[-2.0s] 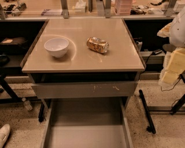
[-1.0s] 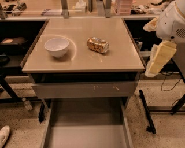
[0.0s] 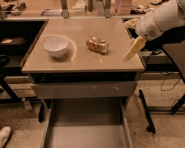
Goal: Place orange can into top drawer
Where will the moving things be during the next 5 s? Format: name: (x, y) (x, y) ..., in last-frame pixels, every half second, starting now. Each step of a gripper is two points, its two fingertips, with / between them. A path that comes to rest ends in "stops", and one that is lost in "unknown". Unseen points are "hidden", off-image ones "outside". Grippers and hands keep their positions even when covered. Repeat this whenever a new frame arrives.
robot gripper: (125, 60)/(124, 24) (122, 61)/(124, 26) (114, 60)/(120, 29) (108, 57)/(116, 32) (103, 54)/(112, 32) (100, 53)/(110, 33) (97, 53)/(107, 34) (96, 51)/(104, 37) (97, 48)/(102, 39) (97, 47)/(102, 40) (97, 49)/(101, 41)

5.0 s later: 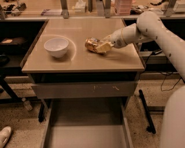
orange can: (96, 46) (97, 44) (99, 44) (99, 59) (108, 84) (108, 100) (106, 108) (103, 113) (100, 121) (97, 125) (97, 125)
robot gripper: (97, 49)/(101, 41) (98, 48)/(102, 38) (100, 50)/(104, 38) (101, 67)/(104, 51) (108, 94)/(111, 77) (108, 109)/(112, 94) (106, 115)/(110, 101) (103, 120)/(107, 108) (100, 128)/(104, 116) (97, 131)/(101, 121) (97, 131)/(101, 121)

